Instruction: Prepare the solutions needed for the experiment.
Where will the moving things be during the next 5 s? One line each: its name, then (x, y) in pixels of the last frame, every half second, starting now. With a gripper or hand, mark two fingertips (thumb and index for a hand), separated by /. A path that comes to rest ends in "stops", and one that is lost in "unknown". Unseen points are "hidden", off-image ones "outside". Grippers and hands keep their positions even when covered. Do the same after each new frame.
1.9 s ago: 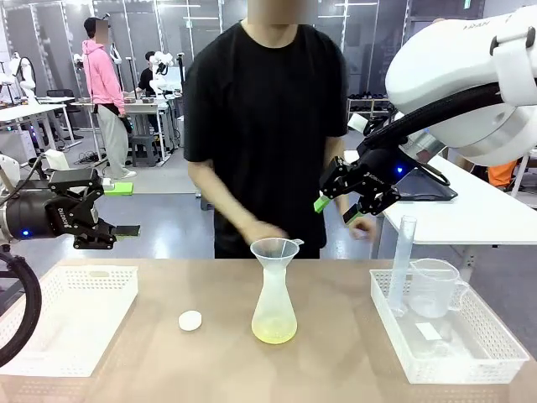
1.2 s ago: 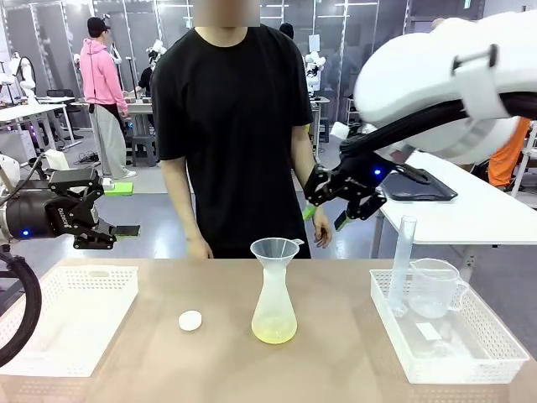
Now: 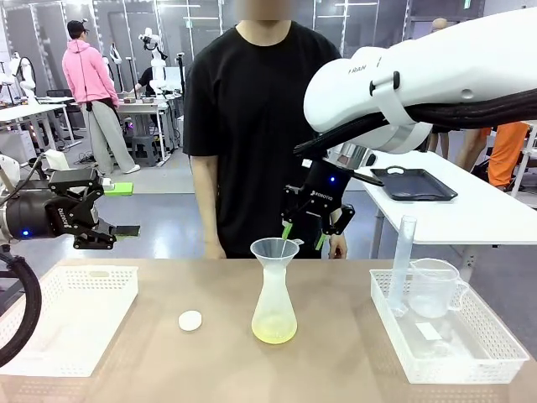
clear plastic funnel: (276, 266) (276, 266) (276, 266) (276, 266) (275, 267) (275, 264) (275, 249) (276, 229) (291, 209) (342, 208) (412, 227)
hand on the left: (225, 260)/(218, 270) (227, 263)/(221, 273) (210, 264)/(202, 274) (202, 264)/(195, 274) (201, 264)/(194, 274) (201, 264)/(194, 274) (201, 264)/(194, 274) (202, 263)/(195, 273) (219, 256)/(211, 268) (263, 252)/(253, 269) (277, 254)/(272, 274)
hand on the right: (331, 255)/(337, 259) (341, 256)/(347, 262) (326, 258)/(333, 263) (324, 257)/(330, 263) (323, 257)/(330, 263) (323, 257)/(330, 263) (323, 257)/(330, 263) (322, 257)/(330, 263) (322, 257)/(329, 262) (321, 255)/(328, 260) (321, 253)/(325, 258)
robot's right gripper: (314, 246)/(285, 237) (309, 257)/(280, 245) (304, 260)/(280, 249) (295, 259)/(289, 256) (290, 256)/(289, 256) (292, 254)/(290, 254) (291, 240)/(289, 239) (293, 220)/(292, 219) (303, 200)/(302, 199) (359, 198)/(357, 197) (441, 221)/(440, 220)

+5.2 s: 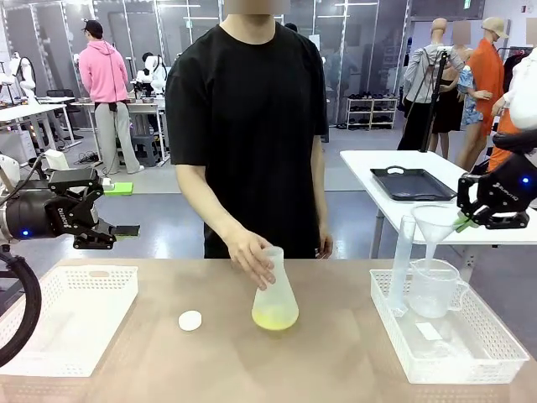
clear plastic funnel: (435, 236) (437, 238) (437, 238) (437, 238) (437, 307) (434, 337) stops
conical flask with yellow liquid: (274, 290) (266, 273) (254, 286) (254, 285) (253, 270) (254, 264) (256, 264) (255, 263) (254, 264) (250, 286) (247, 305)
white screw cap: (190, 321) (190, 321) (190, 321) (190, 321) (232, 254) (249, 229) (251, 230) (253, 230) (253, 230) (249, 253) (246, 271)
hand on the left: (274, 248)/(274, 268) (261, 231)/(267, 249) (253, 248)/(254, 267) (201, 307)/(195, 327) (230, 247)/(230, 258) (246, 222)/(244, 229) (244, 221)/(246, 219) (244, 223)/(252, 222) (246, 226)/(255, 233) (248, 246)/(250, 257) (246, 257)/(245, 265)
hand on the right: (321, 253)/(324, 258) (320, 254)/(326, 259) (309, 238)/(310, 249) (255, 246)/(266, 266) (257, 235)/(256, 254) (258, 229)/(252, 247) (260, 228)/(255, 246) (261, 227)/(256, 246) (261, 227)/(256, 247) (290, 237)/(290, 248) (310, 242)/(314, 247)
robot's right gripper: (454, 228)/(453, 227) (457, 231)/(456, 229) (457, 231)/(456, 229) (458, 231)/(457, 230) (488, 247)/(480, 241) (498, 264)/(482, 251) (498, 264)/(482, 251) (498, 264)/(482, 251) (497, 264)/(483, 252) (452, 244)/(439, 229) (415, 241)/(404, 225)

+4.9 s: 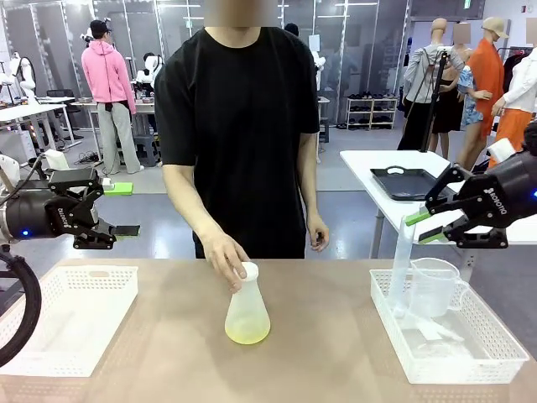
clear plastic funnel: (435, 338) (435, 338) (435, 338) (435, 338) (435, 338) (435, 338) (418, 302) (399, 241) (400, 190) (407, 176) (412, 177)
white perforated basket: (447, 327) (447, 327) (447, 327) (447, 327) (447, 327) (447, 327) (427, 293) (403, 234) (400, 186) (407, 173) (411, 174)
clear graduated cylinder: (401, 266) (401, 266) (401, 266) (401, 266) (401, 266) (401, 266) (388, 245) (373, 199) (375, 162) (384, 154) (390, 156)
clear measuring jug: (435, 288) (435, 288) (435, 288) (435, 288) (435, 288) (435, 288) (418, 263) (398, 213) (397, 174) (404, 166) (408, 167)
clear beaker with white label: (431, 338) (431, 338) (431, 338) (431, 338) (431, 338) (431, 338) (414, 302) hidden hidden hidden hidden
hand on the left: (250, 263)/(246, 277) (244, 244)/(251, 241) (259, 243)/(268, 242) (285, 245)/(294, 246) (372, 278)/(380, 289) (464, 339)/(474, 363) (429, 304)/(441, 320) (399, 238)/(409, 248) (396, 187)/(403, 195) (404, 182)/(412, 190) (410, 194)/(421, 203)
hand on the right: (314, 245)/(318, 249) (304, 237)/(307, 242) (308, 236)/(312, 241) (316, 236)/(321, 241) (354, 240)/(355, 248) (400, 250)/(388, 265) (402, 235)/(391, 245) (388, 192)/(381, 201) (383, 159)/(378, 168) (385, 155)/(379, 163) (382, 161)/(377, 167)
robot's left gripper: (134, 192)/(140, 229) (134, 192)/(140, 229) (134, 192)/(140, 229) (134, 192)/(140, 229) (134, 193)/(141, 229) (170, 209)/(171, 220) (187, 217)/(181, 211) (184, 213)/(179, 207) (188, 215)/(186, 196) (190, 218)/(190, 197) (196, 220)/(197, 200)
robot's right gripper: (419, 238)/(408, 222) (406, 248)/(392, 222) (388, 231)/(382, 190) (384, 239)/(377, 198) stops

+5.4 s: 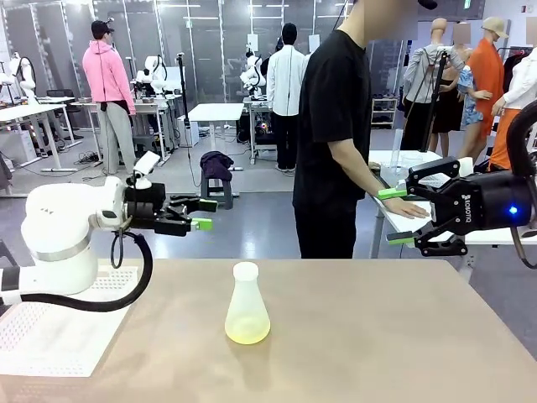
white perforated basket: (64, 321) (64, 321) (64, 321) (64, 321) (64, 321) (65, 321) (84, 320) (91, 321) (95, 321) stops
robot's left gripper: (213, 225)/(217, 206) (215, 249)/(222, 228) (216, 265)/(224, 245) (219, 276)/(228, 256) (221, 286)/(231, 267) (222, 287)/(232, 268) (233, 295)/(243, 275) (242, 297)/(252, 276) (246, 295)/(256, 273) (247, 296)/(257, 275) (256, 297)/(264, 275)

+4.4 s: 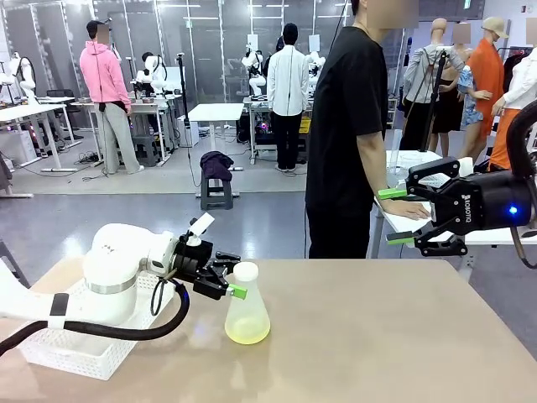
conical flask with yellow liquid: (247, 305) (247, 305) (247, 305) (244, 304) (232, 298) (222, 277) (185, 239) (146, 219) (105, 225) (88, 248) (88, 274)
white screw cap: (246, 271) (246, 271) (246, 271) (245, 270) (241, 262) (228, 240) (185, 201) (141, 180) (96, 185) (76, 209) (75, 235)
robot's left gripper: (247, 296)/(256, 275) (254, 298)/(263, 276) (258, 297)/(265, 278) (262, 294)/(265, 284) (262, 283)/(262, 283) (257, 263)/(259, 260) (229, 223)/(231, 218) (164, 188)/(166, 183) (122, 196)/(123, 191) (104, 221)/(105, 216) (107, 245)/(107, 241)

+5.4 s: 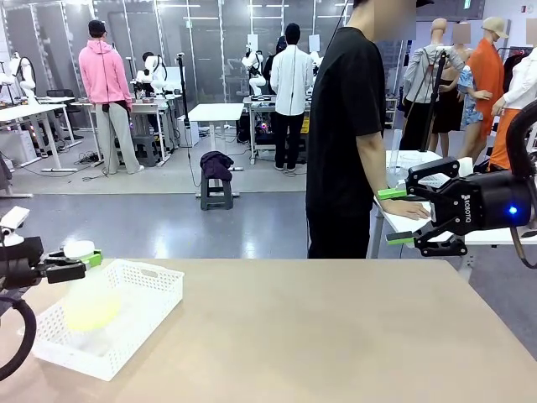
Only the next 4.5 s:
conical flask with yellow liquid: (90, 289) (83, 305) (85, 309) (88, 310) (89, 310) (89, 310) (88, 310) (88, 310) (85, 309) (83, 309)
white screw cap: (79, 249) (71, 266) (75, 271) (80, 272) (78, 274) (75, 274) (75, 274) stops
robot's left gripper: (109, 259)/(110, 255) (101, 274)/(101, 270) (105, 279)/(105, 275) (104, 287)/(104, 276) (96, 292)/(97, 273) (86, 285)/(86, 267) (88, 287)/(88, 269) (88, 287)/(88, 269) (80, 293)/(80, 272) (51, 273)/(51, 249)

